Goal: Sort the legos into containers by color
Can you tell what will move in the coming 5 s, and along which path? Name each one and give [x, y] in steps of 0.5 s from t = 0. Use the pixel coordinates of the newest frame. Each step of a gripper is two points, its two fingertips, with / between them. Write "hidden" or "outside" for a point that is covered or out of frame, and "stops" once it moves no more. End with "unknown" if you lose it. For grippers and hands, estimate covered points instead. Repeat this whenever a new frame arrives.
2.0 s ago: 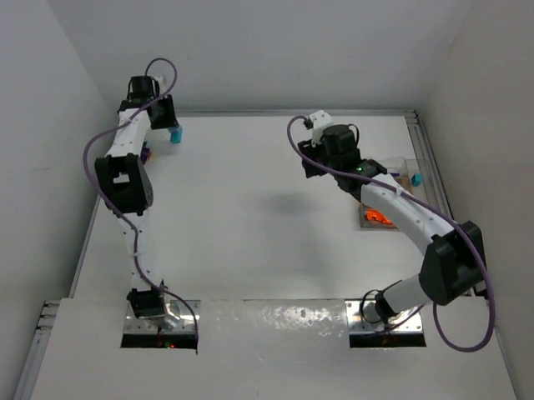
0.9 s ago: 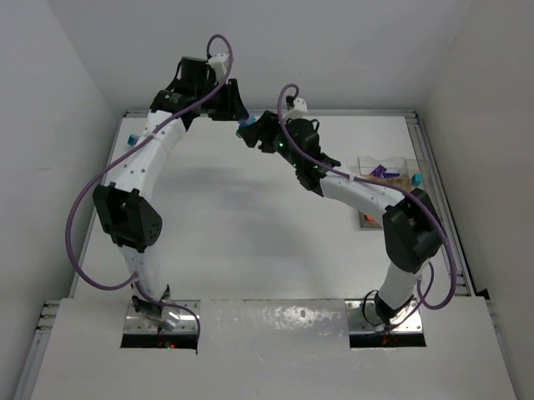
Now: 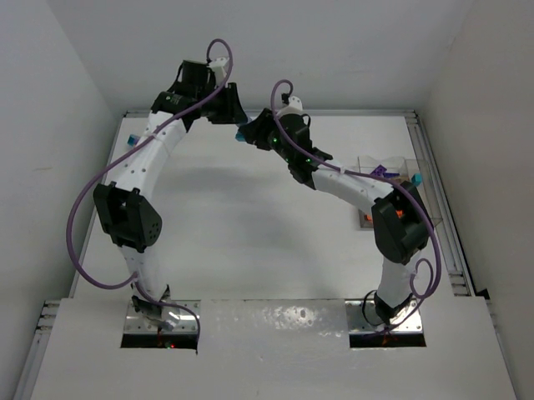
long teal brick: [244, 131] [272, 142] hidden hidden hidden [421, 195] stops
light purple square brick: [241, 123] [239, 119] [236, 127] [232, 133] [232, 133] [235, 134] [244, 135] [250, 137] [253, 139] [253, 139] hidden
robot's left gripper: [241, 119]/[248, 119] [238, 115]/[245, 115] [232, 118]/[239, 119] [231, 130]/[238, 131] [229, 130]/[235, 130] [232, 131]/[238, 131] [241, 132]/[247, 132] [249, 135]/[254, 136] stops
robot's right gripper: [241, 127]/[249, 130] [265, 139]/[268, 140] [383, 157]/[387, 155] [420, 183]/[423, 181] [418, 191]/[432, 187] [413, 178]/[430, 176] [301, 169]/[318, 156] [245, 155]/[260, 136] [245, 141]/[252, 132] stops

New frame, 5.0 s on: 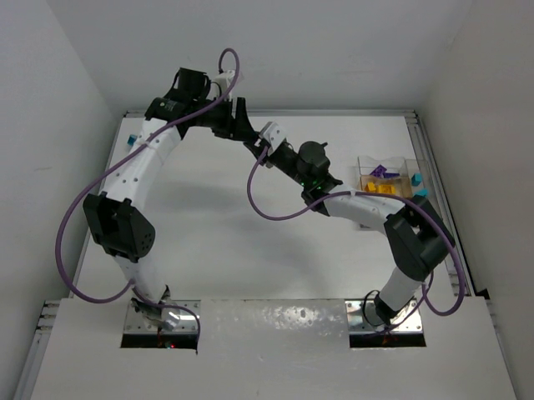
light purple square brick: hidden [253, 141] [252, 142] [253, 143] [254, 143] hidden hidden [380, 161] [382, 171] hidden [383, 173]
square teal brick: hidden [250, 136] [249, 138] [251, 138] [251, 135] [248, 126] [246, 126] [245, 126] [245, 127] [246, 128] [249, 131]
robot's left gripper: [249, 136]/[258, 138] [249, 135]/[255, 136] [247, 131]/[253, 133] [248, 135]/[255, 138] [248, 137]/[252, 138] [245, 125]/[250, 127] [242, 124]/[247, 125] [241, 125]/[246, 127] [241, 125]/[246, 127] [242, 127]/[247, 129] [245, 129]/[250, 131]
robot's right gripper: [246, 141]/[251, 134] [246, 140]/[251, 133] [247, 142]/[252, 135] [248, 141]/[253, 135] [249, 144]/[254, 137] [268, 172]/[272, 166] [361, 115]/[369, 116] [381, 157]/[388, 158] [372, 160]/[386, 164] [379, 146]/[379, 146] [261, 155]/[279, 137]

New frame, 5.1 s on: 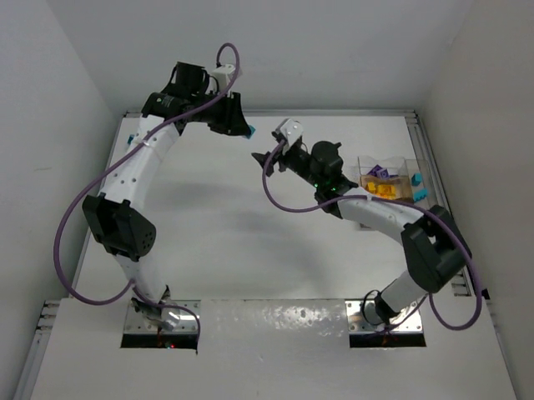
square teal brick: [249, 132] [251, 133] [252, 133] hidden hidden hidden hidden [425, 206] hidden hidden hidden
robot's left gripper: [246, 130]/[251, 132] [247, 132]/[252, 134] [248, 132]/[253, 134] [248, 132]/[253, 133] [227, 99]/[252, 107] [172, 107]/[203, 117] [158, 126]/[189, 137] [159, 127]/[189, 137] [151, 133]/[177, 140] [125, 125]/[151, 123] [126, 136]/[153, 134]
robot's right gripper: [254, 152]/[271, 133] [240, 137]/[252, 121] [241, 138]/[252, 124] [244, 134]/[250, 127] [269, 141]/[275, 135] [417, 172]/[425, 175] [432, 183]/[438, 188] [427, 179]/[443, 192] [403, 165]/[420, 176] [358, 143]/[374, 147] [349, 154]/[365, 157]

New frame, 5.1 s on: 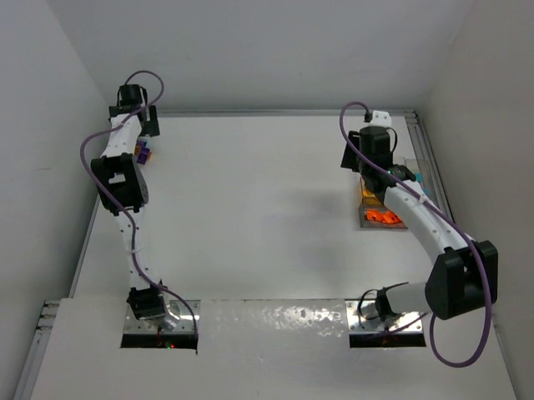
rounded teal printed brick: [135, 140] hidden hidden hidden [154, 144] hidden hidden hidden hidden hidden hidden
rounded purple brick: [141, 146] hidden hidden hidden [195, 135] [209, 137] [220, 138] [221, 131] [222, 125] [224, 119] [225, 117]
small yellow brick: [135, 150] hidden hidden hidden [207, 131] [220, 131] [231, 130] [232, 123] [232, 116] [234, 111] [235, 110]
purple brick with orange print: [144, 156] [144, 156] hidden hidden hidden hidden [219, 127] [220, 120] [220, 114] [222, 109] hidden
robot's left gripper: [124, 137]/[150, 135] [133, 148]/[148, 147] [139, 151]/[150, 149] [175, 110]/[184, 110] [214, 127]/[220, 130] [235, 131]/[241, 133] [223, 123]/[231, 121] [222, 116]/[229, 114] [222, 109]/[230, 107] [223, 105]/[231, 102] [226, 105]/[233, 102]
robot's right gripper: [348, 155]/[364, 157] [345, 155]/[361, 157] [343, 152]/[360, 154] [290, 158]/[304, 152] [280, 149]/[293, 143] [253, 157]/[264, 151] [239, 142]/[251, 143] [227, 131]/[241, 141] [223, 159]/[247, 149] [210, 139]/[231, 127] [221, 121]/[230, 117]

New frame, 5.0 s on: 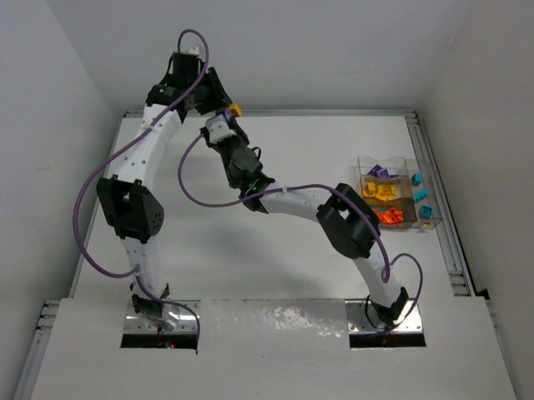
rounded purple brick: [225, 118] [231, 135] [259, 145] [292, 147] [303, 152] [306, 156] [327, 151] [368, 141] [393, 153] [392, 159] hidden
small yellow brick: [235, 110] [239, 127] [257, 142] [282, 150] [293, 157] [295, 161] [317, 155] [358, 141] [381, 153] [381, 159] [382, 162]
purple brick with orange print: hidden [230, 113] [230, 114] [232, 119] [225, 150] [220, 182] [246, 162] [304, 137] [356, 146] [371, 162] [375, 168]
robot's left gripper: [226, 105]/[233, 102] [228, 105]/[235, 102] [229, 110]/[236, 108] [231, 111]/[238, 109] [229, 157]/[235, 159] [220, 189]/[226, 192] [242, 156]/[248, 159] [325, 123]/[331, 128] [364, 138]/[369, 142] [371, 154]/[376, 158] [369, 156]/[380, 164]
robot's right gripper: [221, 121]/[230, 117] [230, 138]/[238, 134] [247, 156]/[256, 151] [300, 147]/[308, 144] [300, 157]/[308, 153] [301, 161]/[308, 157] [319, 159]/[327, 156] [379, 140]/[390, 140] [389, 156]/[400, 157] [385, 163]/[396, 164] [386, 165]/[397, 166]

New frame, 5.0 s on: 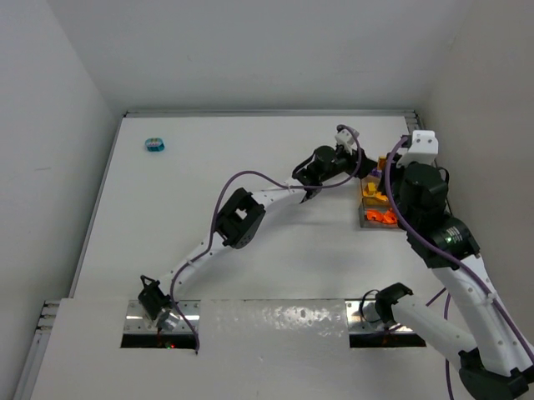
rounded purple brick: hidden hidden hidden [338, 157] [311, 167] [293, 172] [314, 165] [357, 156] [364, 170] [367, 173] [367, 167]
small yellow brick: [382, 162] [383, 162] [354, 158] [326, 158] [298, 168] [281, 173] [285, 169] hidden [264, 173] stops
robot's left gripper: [370, 157]/[380, 163] [370, 152]/[383, 162] [329, 125]/[334, 142] [279, 161]/[276, 190] [284, 157]/[284, 188] [286, 172]/[286, 181] [287, 167]/[288, 176] [261, 173]/[264, 180] [255, 170]/[259, 177] stops
robot's right gripper: [386, 165]/[397, 166] [387, 166]/[398, 166] [368, 159]/[378, 159] [329, 159]/[337, 160] [294, 174]/[301, 173] [288, 173]/[296, 172] [308, 165]/[316, 166] [368, 154]/[374, 161] [373, 160]/[376, 167] [376, 162]/[379, 169] [374, 150]/[380, 165]

